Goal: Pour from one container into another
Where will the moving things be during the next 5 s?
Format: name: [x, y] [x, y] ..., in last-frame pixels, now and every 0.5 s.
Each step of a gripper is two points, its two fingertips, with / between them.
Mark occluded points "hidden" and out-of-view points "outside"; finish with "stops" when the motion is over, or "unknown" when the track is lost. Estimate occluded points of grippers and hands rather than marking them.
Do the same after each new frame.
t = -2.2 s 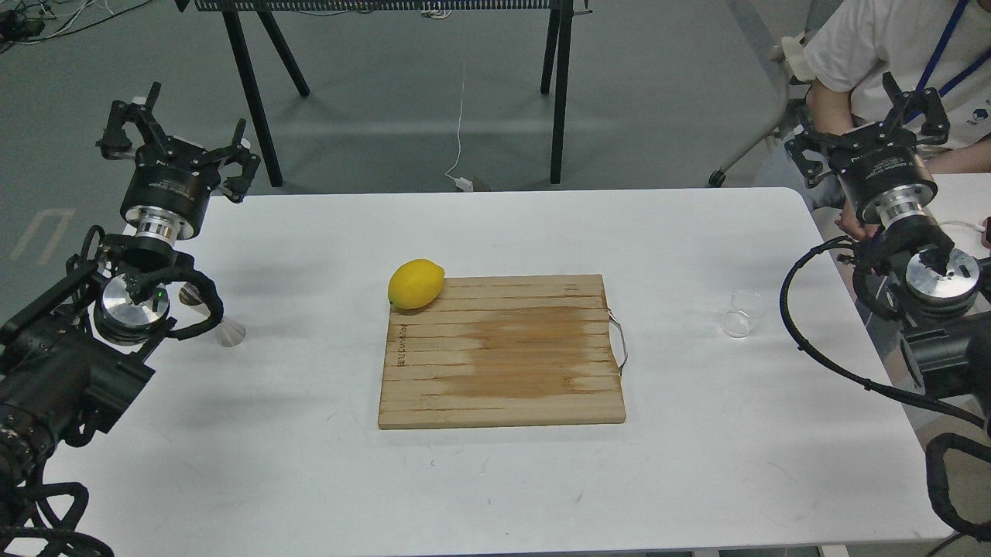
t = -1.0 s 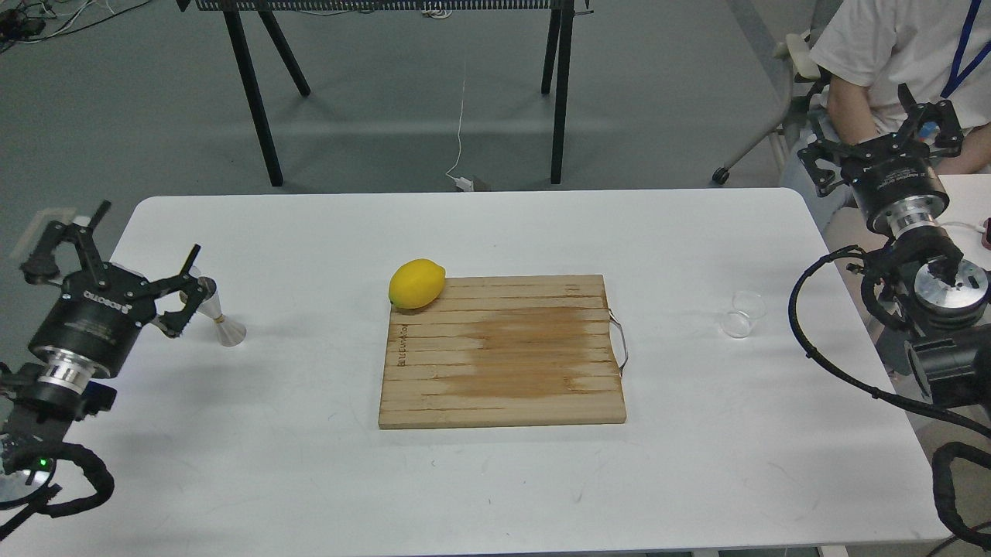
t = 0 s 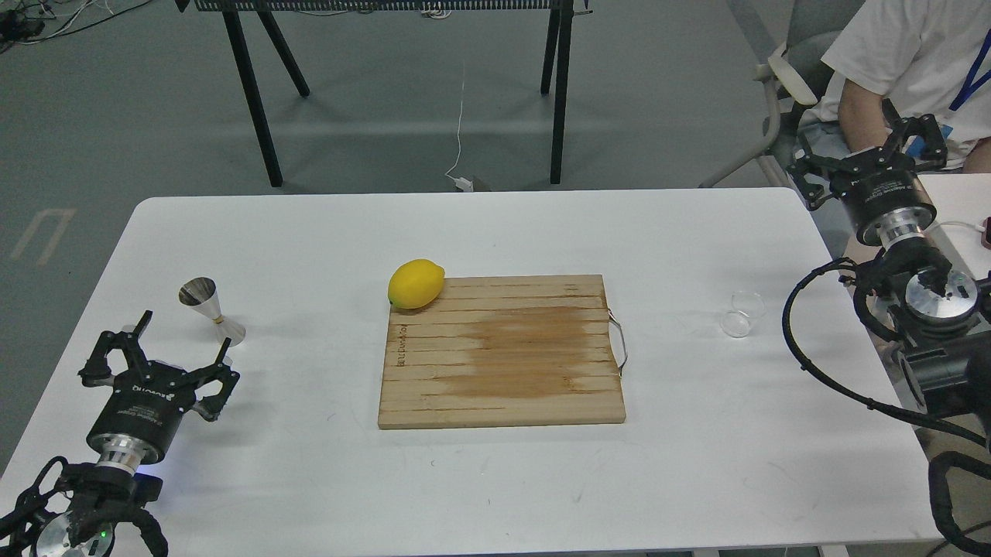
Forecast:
steel jigger: [212, 311] [212, 311] [212, 311] [212, 311] [212, 311] [212, 311] [212, 311] [215, 311] [221, 310] [250, 227] [413, 184]
robot's left gripper: [151, 317]/[223, 343] [103, 217]/[173, 271] [249, 306]/[219, 327] [223, 372]/[165, 350] [237, 326]/[180, 313] [236, 321]/[188, 314] [239, 304]/[198, 300] [242, 312]/[219, 307] [235, 310]/[231, 310] [245, 252]/[242, 251] [429, 156]/[426, 153]
robot's right gripper: [885, 101]/[806, 130] [893, 100]/[813, 128] [895, 106]/[815, 135] [905, 112]/[824, 139] [907, 112]/[826, 139] [909, 112]/[828, 139] [903, 114]/[823, 141] [904, 113]/[823, 141] [906, 112]/[826, 139] [915, 109]/[833, 137] outside/[902, 115]

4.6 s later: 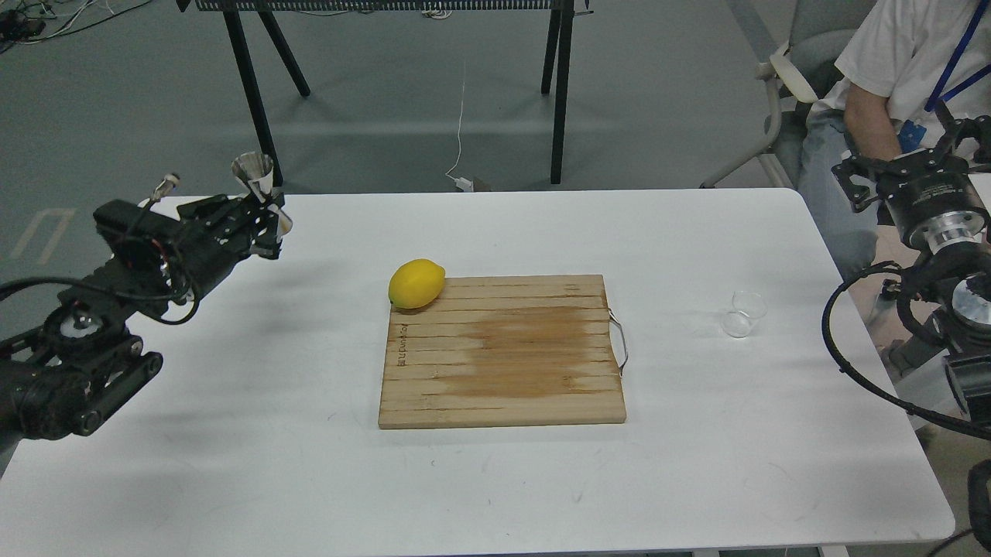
steel jigger: [262, 192] [476, 181] [504, 273] [520, 324] [516, 326] [509, 328] stops
robot's left gripper: [276, 199]/[273, 198] [497, 198]/[495, 196] [537, 316]/[535, 314] [535, 337]/[531, 331] [534, 342]/[519, 317] [555, 329]/[525, 279] [556, 297]/[522, 243] [424, 58]/[384, 77] [220, 0]/[272, 64] [196, 14]/[253, 75] [196, 26]/[253, 85]
robot's right gripper: [938, 102]/[853, 131] outside/[915, 117] outside/[946, 126] outside/[945, 128] outside/[944, 129] outside/[939, 137] outside/[940, 143] [989, 145]/[899, 181] [925, 261]/[843, 276] [881, 293]/[807, 298] [854, 307]/[785, 316]

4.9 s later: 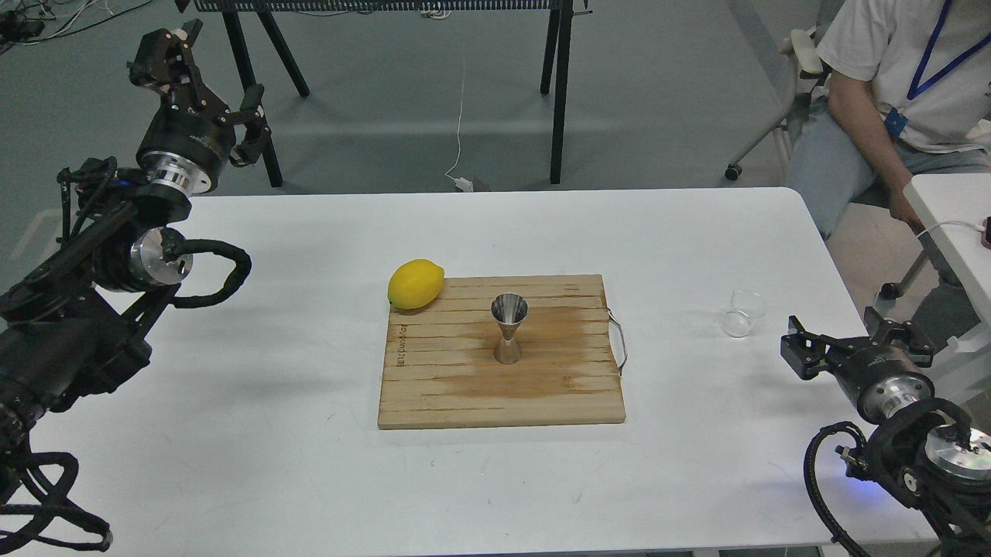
small clear glass beaker: [742, 314] [742, 314] [742, 314] [742, 314] [742, 314] [742, 314] [742, 314] [744, 314] [743, 310] [718, 289] [668, 257]
robot's right gripper: [869, 310]/[798, 316] [801, 308]/[737, 320] [789, 314]/[728, 326] [782, 314]/[722, 325] [777, 304]/[717, 314] [775, 294]/[719, 303] [773, 305]/[723, 313] [766, 303]/[725, 309] [755, 299]/[734, 302] [729, 274]/[709, 277] [676, 232]/[656, 242]

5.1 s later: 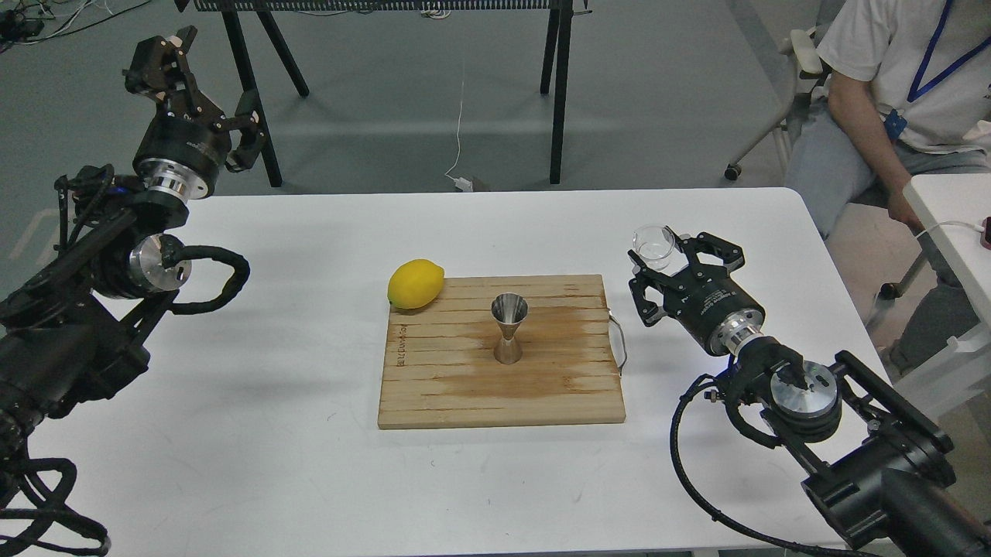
small clear glass beaker: [657, 251] [566, 240] [544, 237] [524, 250] [515, 256] [523, 250] [517, 254] [519, 253] stops
robot's right gripper: [659, 231]/[640, 243] [567, 221]/[552, 237] [543, 214]/[530, 234] [520, 230]/[511, 251] [508, 235]/[502, 256] [521, 231]/[518, 252] [510, 229]/[510, 249] [513, 234]/[515, 253] [519, 230]/[522, 249] [515, 236]/[520, 254] [515, 239]/[521, 255]

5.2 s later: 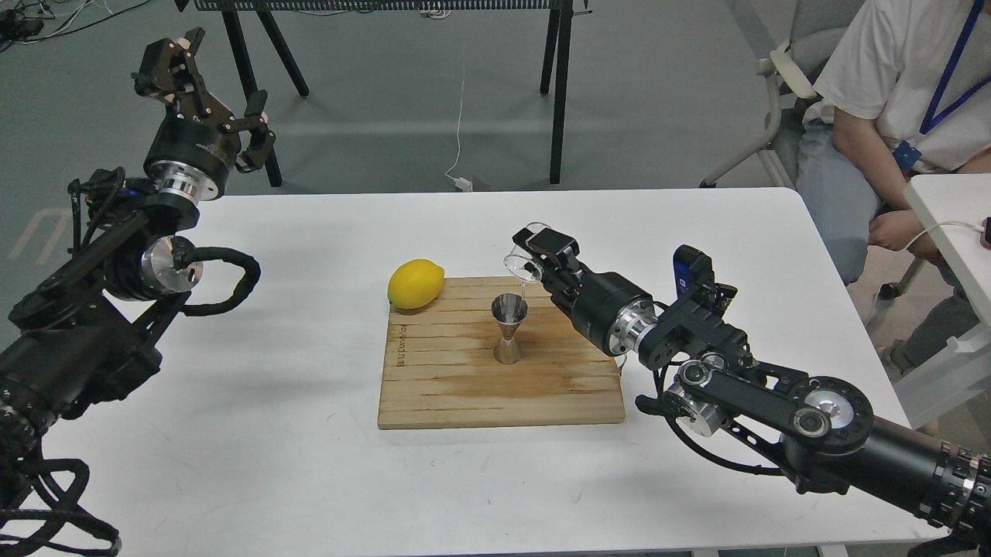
small clear glass beaker: [528, 254] [523, 250] [519, 249] [518, 249] [521, 257] [590, 227] [672, 258] [711, 293] [721, 312] [732, 316] [733, 325]
robot's left gripper: [199, 34]/[256, 91] [198, 35]/[256, 92] [200, 36]/[258, 92] [203, 36]/[261, 93] [203, 34]/[261, 91] [204, 27]/[262, 85] [210, 25]/[268, 83] [213, 26]/[270, 83] [220, 30]/[276, 88] [226, 34]/[281, 91] [230, 26]/[284, 85]
robot's right gripper: [519, 239]/[525, 255] [511, 238]/[519, 252] [504, 244]/[513, 256] [504, 236]/[515, 247] [506, 252]/[517, 262] [595, 188]/[595, 208] [696, 219]/[679, 237] [727, 283]/[707, 294] [731, 310]/[712, 319] [736, 301]/[716, 307] [738, 315]/[717, 320]

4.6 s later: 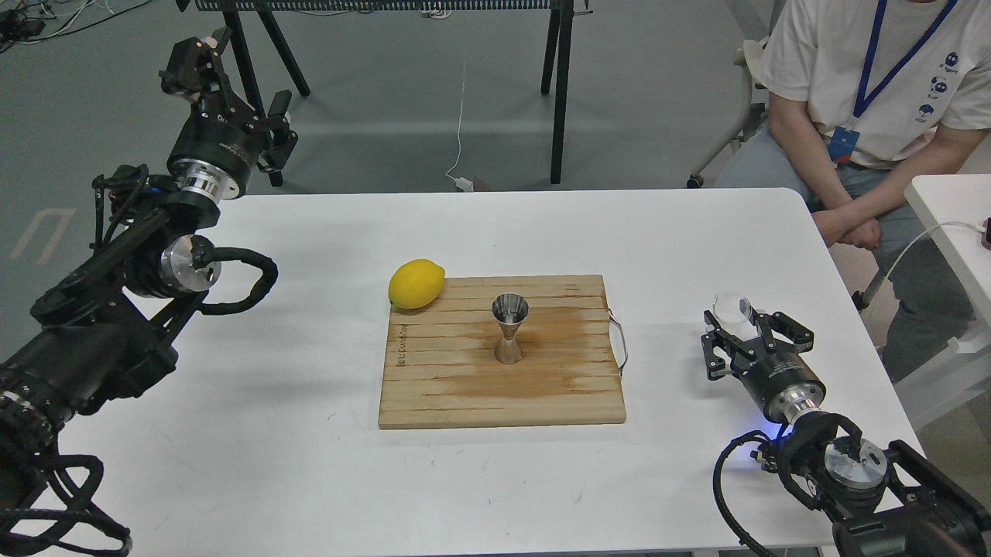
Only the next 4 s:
small clear glass beaker: [731, 316] [733, 327] [734, 337] [734, 335] [736, 333] [739, 334] [743, 342] stops
robot's left gripper: [228, 34]/[282, 92] [231, 24]/[285, 83] [225, 15]/[279, 75] [228, 16]/[283, 76] [228, 17]/[283, 77] [230, 17]/[285, 77] [232, 18]/[286, 78] [229, 16]/[284, 76] [223, 10]/[280, 70]
robot's right gripper: [738, 304]/[718, 310] [740, 318]/[716, 324] [750, 323]/[713, 332] [760, 320]/[703, 333] [758, 317]/[712, 327] [768, 319]/[711, 331] [776, 316]/[716, 327] [817, 308]/[751, 320] [912, 131]/[823, 163]

